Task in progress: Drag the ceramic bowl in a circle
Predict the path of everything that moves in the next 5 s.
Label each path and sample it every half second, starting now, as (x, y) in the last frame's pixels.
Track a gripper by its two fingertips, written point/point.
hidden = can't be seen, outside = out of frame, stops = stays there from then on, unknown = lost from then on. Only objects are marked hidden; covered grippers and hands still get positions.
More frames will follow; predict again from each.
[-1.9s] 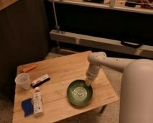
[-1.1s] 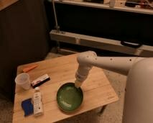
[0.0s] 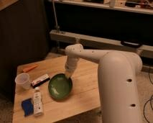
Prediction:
green ceramic bowl: (60, 87) (68, 80) (78, 79) (80, 85) (81, 91) (78, 95) (67, 96) (62, 92) (61, 85) (66, 80) (76, 80)
robot's right gripper: (67, 77)/(68, 76) (75, 74)/(76, 73) (86, 73)/(86, 73) (91, 78)/(92, 78) (91, 84)/(91, 83) (85, 84)/(85, 84) (73, 84)/(73, 83) (66, 81)/(66, 80) (67, 76)/(67, 75) (73, 72)/(74, 71) (83, 74)/(84, 73)

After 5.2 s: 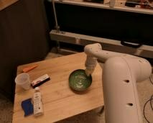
green ceramic bowl: (80, 80) (86, 88) (85, 97) (76, 99) (65, 97) (59, 93) (58, 87) (64, 84) (74, 84) (83, 84) (85, 87)
robot's right gripper: (88, 75)/(88, 74) (94, 81)/(95, 81) (93, 88)/(93, 88) (81, 86)/(82, 86) (69, 86)/(69, 85) (64, 81)/(65, 80) (63, 76)/(63, 76) (71, 75)/(72, 75) (83, 75)/(83, 75) (92, 78)/(92, 78) (96, 80)/(97, 80)

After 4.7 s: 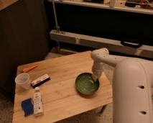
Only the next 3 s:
green ceramic bowl: (87, 84) (83, 90) (79, 95) (74, 97) (68, 94) (61, 90) (61, 85)
robot's right gripper: (95, 79)/(96, 79) (94, 82)/(95, 82) (87, 87)/(88, 87) (78, 86)/(79, 85) (68, 84)/(69, 83) (64, 79)/(65, 79) (66, 75)/(67, 75)

